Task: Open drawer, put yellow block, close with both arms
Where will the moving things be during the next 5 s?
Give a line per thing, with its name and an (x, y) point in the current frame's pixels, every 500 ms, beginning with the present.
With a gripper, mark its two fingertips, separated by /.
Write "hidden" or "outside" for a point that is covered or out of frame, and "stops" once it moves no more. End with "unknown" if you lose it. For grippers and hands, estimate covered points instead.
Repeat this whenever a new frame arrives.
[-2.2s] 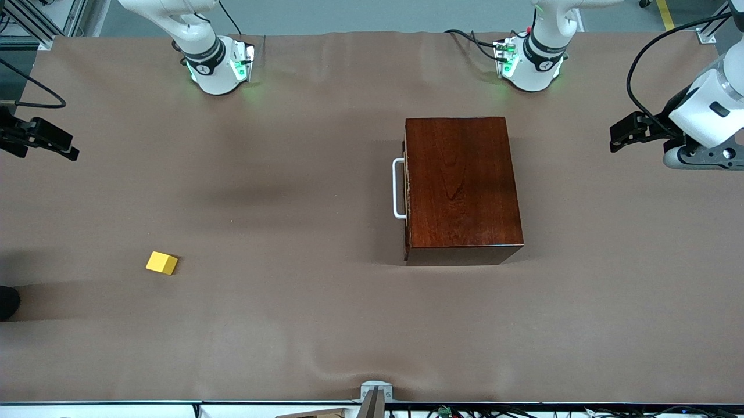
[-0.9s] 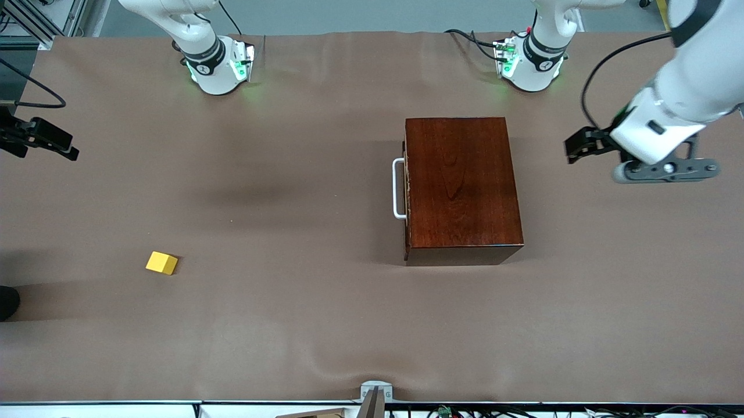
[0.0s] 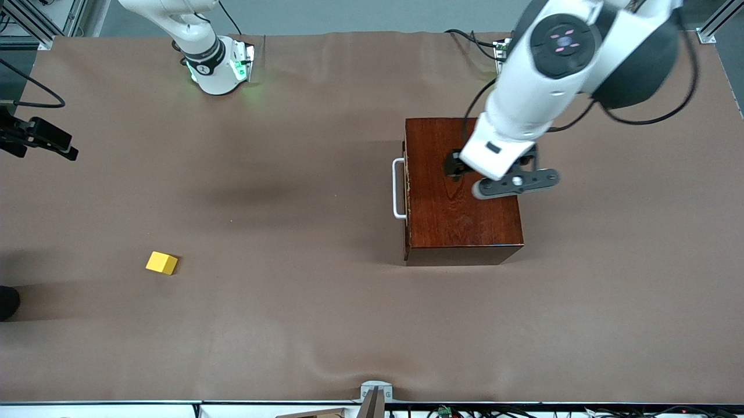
robot's left gripper: (456, 177)/(500, 171) (406, 191)/(446, 184) (378, 185)/(416, 180) (366, 180)/(400, 176) (363, 183)/(396, 181) (361, 188)/(394, 186) (367, 185)/(400, 182) (371, 186)/(403, 183) (367, 190)/(399, 187) (366, 193)/(397, 188) (359, 194)/(390, 189)

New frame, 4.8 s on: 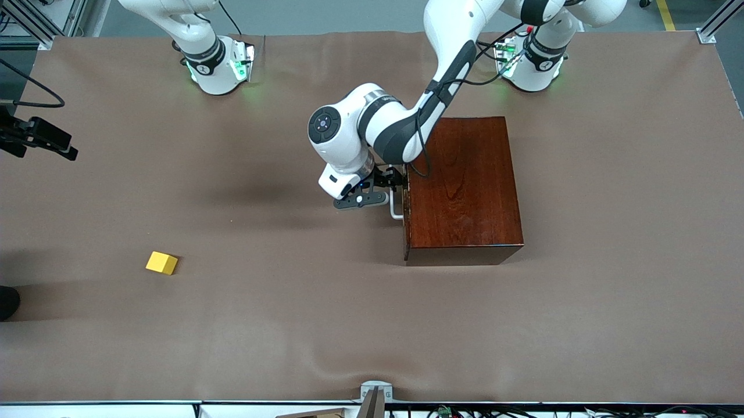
wooden drawer with white handle: (450, 190) (441, 190) (432, 192) (430, 192) (429, 192) (429, 192) (428, 192) (419, 192) (416, 192) (413, 193) (409, 193)
robot's left gripper: (362, 194)/(393, 189) (352, 196)/(383, 188) (344, 197)/(375, 189) (340, 197)/(372, 191) (339, 196)/(371, 191) (339, 197)/(370, 191) (338, 197)/(370, 191) (327, 196)/(359, 191) (326, 198)/(358, 192) (322, 198)/(355, 193) (317, 197)/(350, 193)

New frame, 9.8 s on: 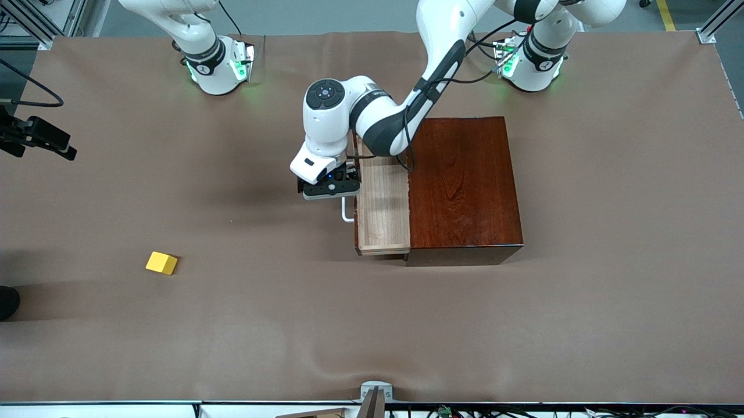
robot's left gripper: (311, 197)/(344, 193) (311, 197)/(344, 193) (311, 197)/(344, 194) (311, 197)/(344, 194) (305, 198)/(340, 195) (311, 198)/(347, 195) (351, 220)/(390, 213) (418, 241)/(457, 232) (483, 243)/(523, 235) (511, 215)/(552, 211) (539, 200)/(580, 198)
robot's right gripper: (25, 153)/(72, 155) (25, 153)/(72, 155) (25, 153)/(72, 155) (25, 153)/(72, 155) (25, 153)/(72, 155) (25, 153)/(72, 155) (25, 153)/(72, 155) (25, 153)/(72, 155) (23, 165)/(71, 164) (74, 224)/(115, 223) (122, 247)/(154, 255)

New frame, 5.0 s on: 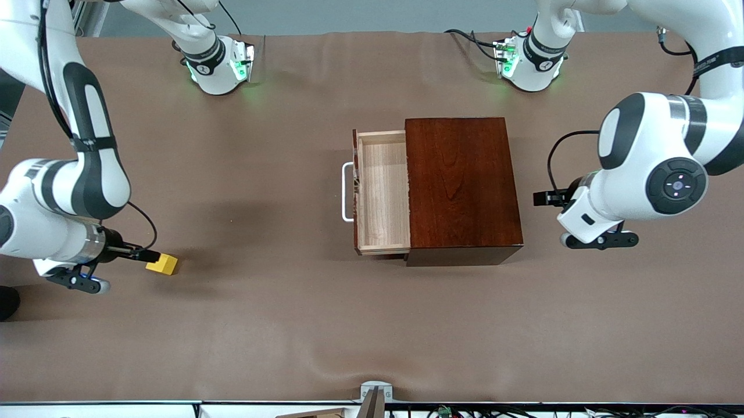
yellow block: (162, 264) (162, 264) (162, 264) (165, 267) (141, 267) (127, 238) (227, 216) (336, 201) (368, 206) (376, 218) (380, 225)
robot's left gripper: (541, 200)/(582, 198) (568, 196)/(609, 193) (604, 182)/(644, 183) (598, 175)/(636, 177) (604, 169)/(641, 169) (622, 180)/(662, 179) (651, 172)/(697, 173) (663, 161)/(710, 161) (657, 147)/(704, 144) (655, 146)/(702, 143) (645, 148)/(693, 145)
robot's right gripper: (125, 247)/(156, 256) (139, 250)/(165, 261) (146, 255)/(170, 266) (157, 259)/(172, 266) (135, 263)/(152, 267) (106, 233)/(129, 232) (216, 211)/(240, 208) (329, 192)/(352, 191) (358, 210)/(379, 210) (366, 218)/(387, 219) (367, 222)/(389, 222)

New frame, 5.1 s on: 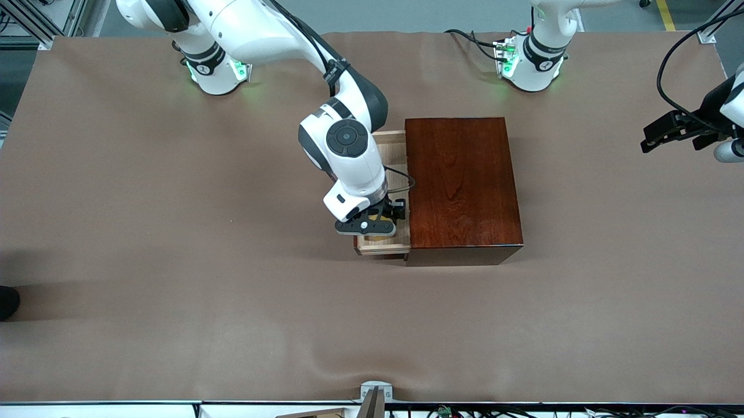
robot's left gripper: (645, 149)/(693, 146) (646, 151)/(695, 150) (639, 155)/(687, 155) (592, 167)/(638, 172) (505, 168)/(548, 168) (454, 172)/(495, 161) (401, 178)/(435, 158) (360, 179)/(384, 153) (334, 190)/(345, 160) (332, 197)/(338, 166) (347, 210)/(346, 179)
robot's right gripper: (366, 221)/(393, 221) (352, 202)/(389, 203) (246, 170)/(290, 171) (98, 173)/(145, 171) (30, 166)/(78, 168) (39, 173)/(85, 175) stops

